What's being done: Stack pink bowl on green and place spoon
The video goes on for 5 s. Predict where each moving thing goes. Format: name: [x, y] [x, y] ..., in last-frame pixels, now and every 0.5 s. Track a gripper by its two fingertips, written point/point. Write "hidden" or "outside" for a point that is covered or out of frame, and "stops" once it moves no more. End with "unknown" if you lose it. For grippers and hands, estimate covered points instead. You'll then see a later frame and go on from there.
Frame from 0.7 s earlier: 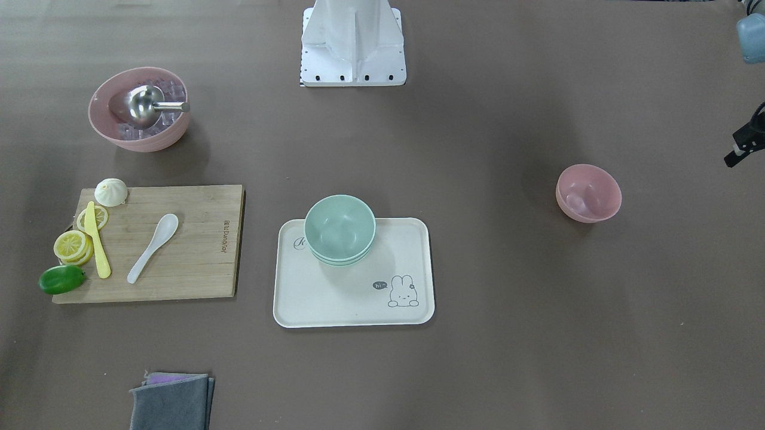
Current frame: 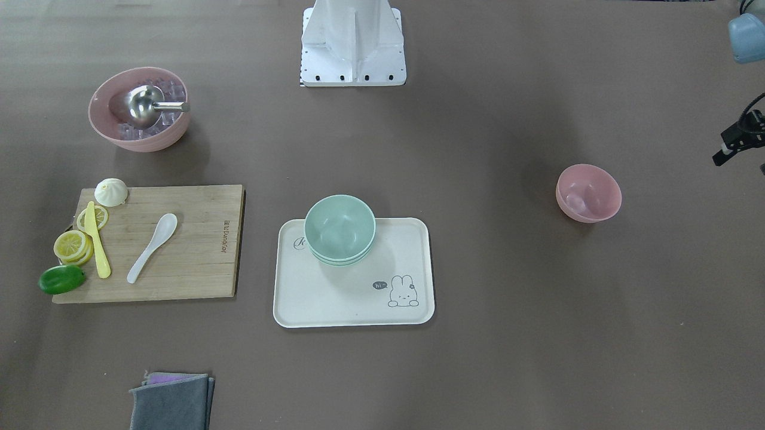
small pink bowl: [588, 193] [588, 193] [588, 193] [587, 193] [519, 197] [417, 202] [375, 211] [353, 221] [337, 229] stops
white spoon: [154, 245] [154, 245] [153, 245] [152, 245] [152, 245] [153, 245] [153, 245] [153, 245] [158, 245] [178, 247] [198, 249]
robot's left gripper: [761, 173]/[717, 163] [705, 179]/[664, 169] [654, 186]/[619, 176] [627, 201]/[595, 194] [575, 207]/[573, 207] [460, 206]/[458, 206] [377, 214]/[374, 214] [369, 220]/[366, 220] [381, 224]/[349, 222] [390, 222]/[343, 219] [411, 219]/[365, 216]
robot's right gripper: outside [29, 276]/outside [109, 273]/[61, 275] [144, 270]/[98, 270] [156, 267]/[110, 267] [180, 258]/[137, 254] [181, 254]/[139, 250] [182, 254]/[140, 249] [181, 254]/[139, 249] [170, 253]/[147, 251] [167, 255]/[164, 254]

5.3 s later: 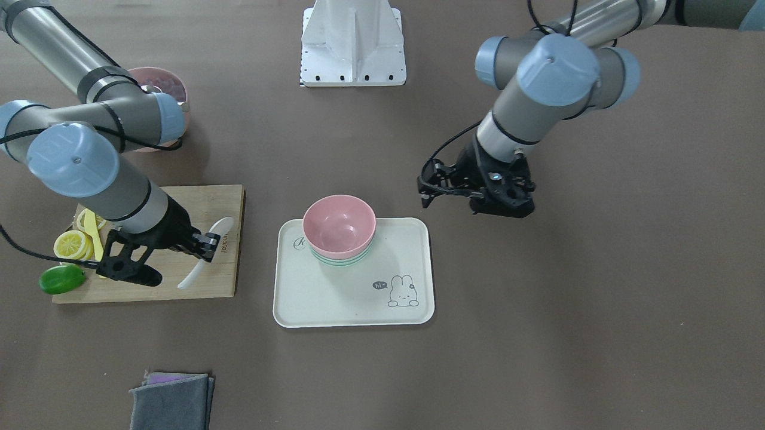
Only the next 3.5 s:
white spoon: [208, 250] [257, 243] [306, 237] [330, 234] stops
robot's left gripper: [469, 210]/[424, 204] [544, 198]/[501, 188] [553, 197]/[509, 187] [655, 200]/[609, 189] [764, 175]/[717, 161] outside/[730, 151] stops
robot's right gripper: [210, 259]/[207, 258] [329, 243]/[326, 243] [329, 246]/[307, 239] [137, 262]/[90, 258] outside outside stops

